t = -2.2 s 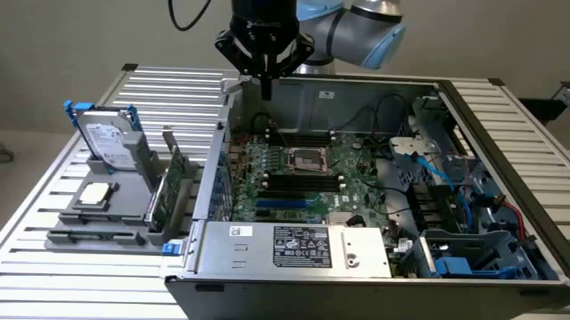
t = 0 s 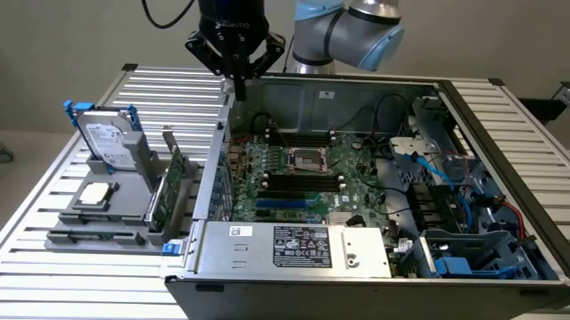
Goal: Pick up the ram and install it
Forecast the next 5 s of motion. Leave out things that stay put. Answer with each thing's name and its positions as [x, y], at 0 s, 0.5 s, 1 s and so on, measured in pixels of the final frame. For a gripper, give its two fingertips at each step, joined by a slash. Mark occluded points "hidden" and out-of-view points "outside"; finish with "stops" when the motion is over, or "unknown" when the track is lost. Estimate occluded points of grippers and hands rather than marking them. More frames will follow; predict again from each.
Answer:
gripper: [241, 96]/[241, 96] [226, 97]/[225, 97] [210, 99]/[210, 99] [195, 102]/[194, 102] [180, 107]/[179, 107] [164, 112]/[164, 112] [149, 118]/[148, 118] [132, 124]/[132, 124] [116, 129]/[115, 129] [102, 138]/[102, 138] [91, 148]/[91, 148]

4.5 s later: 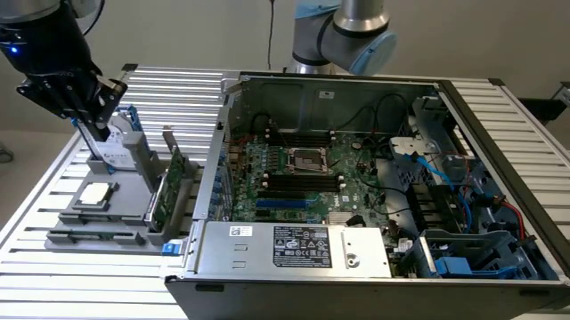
gripper: [102, 138]/[102, 138] [91, 148]/[91, 148] [83, 156]/[83, 156] [79, 159]/[79, 159] [75, 162]/[75, 162] [75, 162]/[74, 162] [75, 162]/[74, 162] [75, 162]/[74, 162] [75, 164]/[75, 164] stops

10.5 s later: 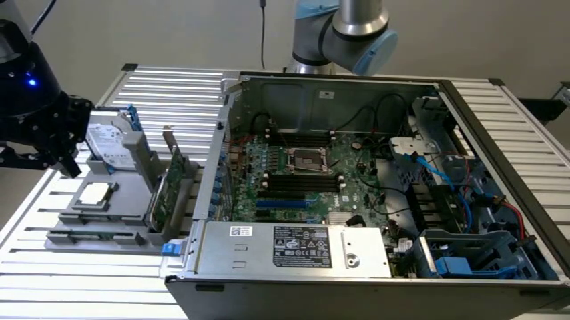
gripper: [72, 174]/[71, 174] [72, 174]/[71, 175] [72, 176]/[72, 176] [74, 178]/[73, 178] [73, 179]/[73, 180] [74, 177]/[69, 184] [75, 181]/[65, 196] [73, 192]/[64, 208] [75, 198]/[66, 214] [78, 202]/[69, 218] [80, 206]/[72, 222]

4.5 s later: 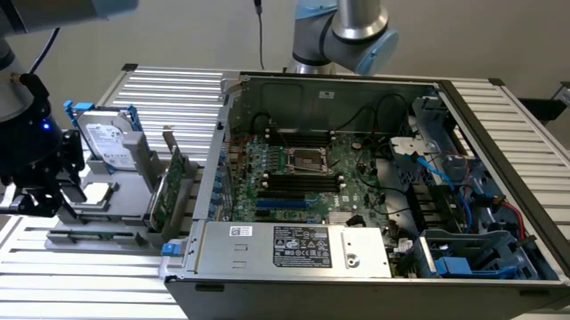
gripper: [78, 202]/[69, 218] [80, 206]/[72, 222] [83, 209]/[75, 225] [86, 213]/[78, 228] [88, 216]/[81, 232] [91, 219]/[84, 235] [93, 222]/[87, 237] [96, 224]/[90, 239] [99, 225]/[93, 240] [100, 227]/[94, 242] [100, 229]/[94, 244]

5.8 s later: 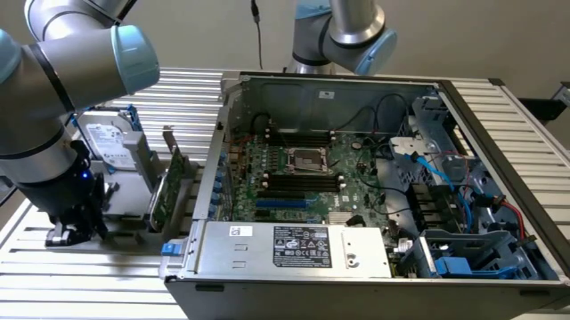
green RAM stick: [95, 236] [95, 236] [95, 236] [95, 236] [95, 236] [95, 236] [94, 234] [91, 230] [86, 223] [81, 215] [76, 208]
gripper: [100, 233]/[96, 243] [98, 237]/[97, 239] [98, 237]/[97, 239] [98, 237]/[97, 239] [98, 237]/[97, 239] [98, 236]/[97, 239] [97, 235]/[96, 237] [94, 231]/[93, 233] [88, 224]/[87, 226] [82, 216]/[81, 219] [77, 208]/[76, 210]

